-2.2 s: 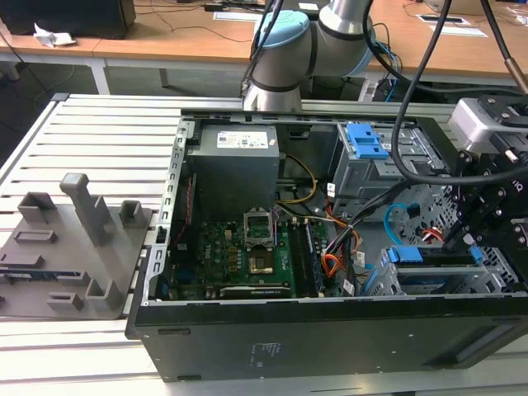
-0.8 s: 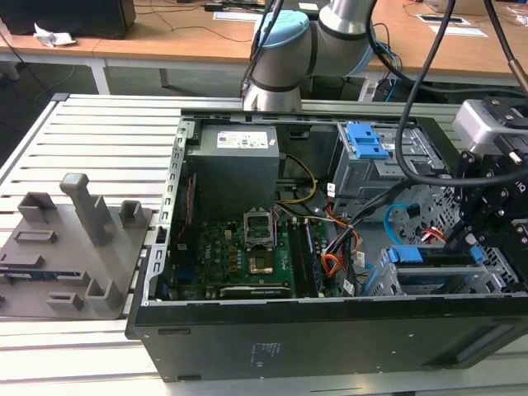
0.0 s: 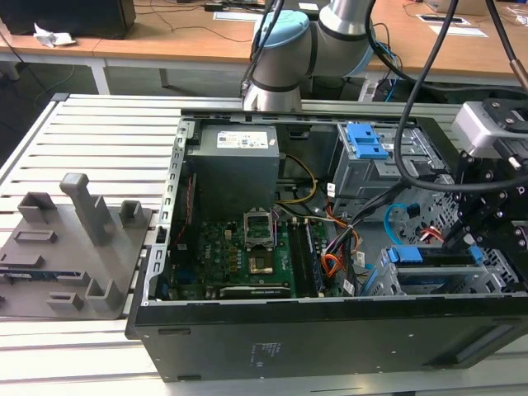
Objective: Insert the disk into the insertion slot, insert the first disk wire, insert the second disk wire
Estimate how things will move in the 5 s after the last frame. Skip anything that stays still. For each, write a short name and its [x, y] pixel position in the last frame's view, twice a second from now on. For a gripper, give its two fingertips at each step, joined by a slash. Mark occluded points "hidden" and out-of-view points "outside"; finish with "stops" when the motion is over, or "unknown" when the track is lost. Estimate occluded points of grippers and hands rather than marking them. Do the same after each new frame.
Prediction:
gripper: [450, 240]/[452, 245] [449, 241]/[451, 246] [450, 242]/[452, 246] [449, 244]/[451, 248] [448, 241]/[452, 251] [458, 229]/[463, 239] [462, 224]/[467, 234] [462, 224]/[467, 234] [465, 228]/[465, 229] [463, 228]/[464, 229] [455, 228]/[455, 229]

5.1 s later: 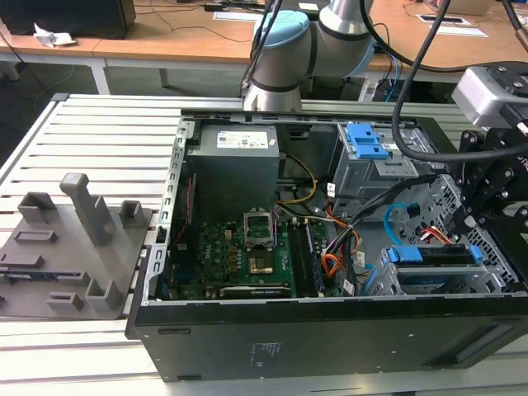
gripper: [453, 228]/[453, 229] [447, 229]/[447, 230] [444, 232]/[444, 233] [441, 233]/[441, 234] [441, 233]/[441, 234] [441, 234]/[441, 234] [439, 230]/[442, 238] [435, 223]/[442, 237] [432, 217]/[439, 232] [430, 214]/[437, 228] [428, 209]/[434, 223]

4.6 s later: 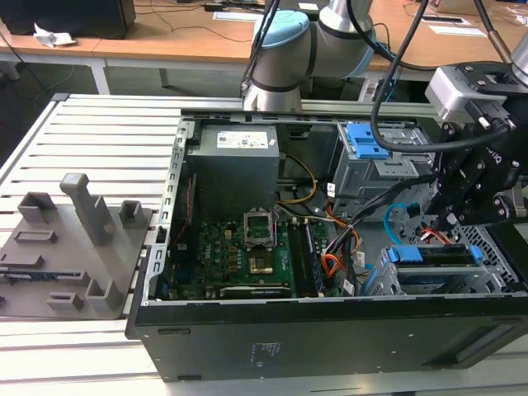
gripper: [430, 214]/[437, 228] [427, 207]/[433, 221] [424, 202]/[430, 216] [424, 202]/[430, 216] [423, 201]/[429, 214] [420, 201]/[426, 214] [411, 201]/[418, 214] [406, 201]/[413, 214] [408, 206]/[410, 210] [409, 208]/[409, 208] [406, 204]/[411, 213]

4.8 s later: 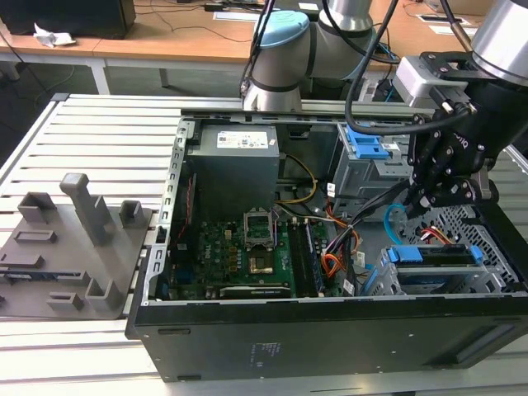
gripper: [408, 206]/[410, 210] [407, 207]/[412, 216] [408, 209]/[410, 213] [408, 209]/[410, 213] [408, 210]/[410, 214] [410, 213]/[412, 217] [411, 216]/[413, 220] [412, 220]/[414, 224] [413, 224]/[415, 228] stops

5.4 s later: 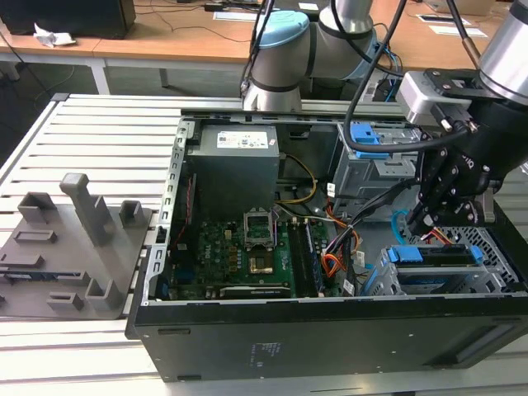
blue SATA data cable: [401, 224] [405, 223] [408, 223] [410, 224] [410, 224] [411, 225] [412, 226] stops
gripper: [413, 225]/[415, 229] [421, 225]/[423, 229] [429, 224]/[430, 229] [431, 225]/[433, 229] [430, 227]/[432, 231] [429, 228]/[431, 232] [429, 230]/[431, 234] [431, 237]/[433, 241] [434, 239]/[436, 244] [434, 242]/[436, 246] [435, 244]/[437, 248]

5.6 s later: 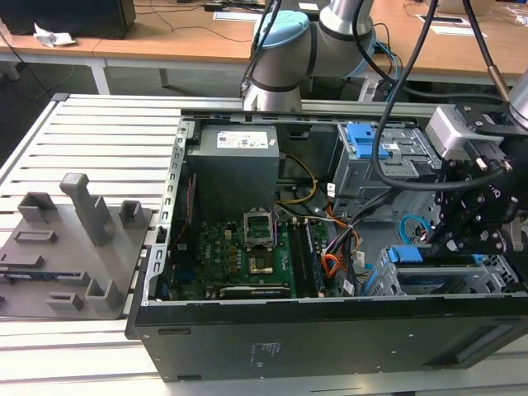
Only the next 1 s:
gripper: [434, 245]/[436, 250] [438, 235]/[443, 245] [449, 225]/[450, 229]

